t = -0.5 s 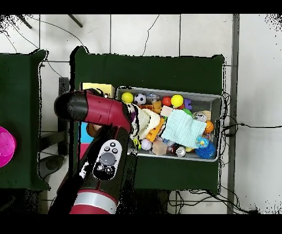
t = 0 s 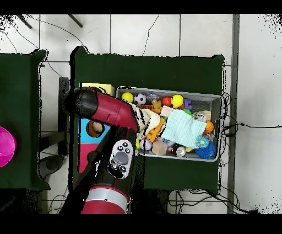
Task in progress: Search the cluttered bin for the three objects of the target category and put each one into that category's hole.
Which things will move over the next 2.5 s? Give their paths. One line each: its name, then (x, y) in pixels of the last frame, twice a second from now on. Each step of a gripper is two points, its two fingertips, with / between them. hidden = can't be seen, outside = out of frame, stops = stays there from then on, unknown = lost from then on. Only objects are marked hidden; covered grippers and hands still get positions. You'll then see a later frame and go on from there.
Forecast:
gripper: (99, 93)/(99, 93) (93, 99)/(93, 99) (94, 99)/(94, 99) (97, 101)/(97, 101) (99, 100)/(99, 100) (100, 96)/(100, 96)

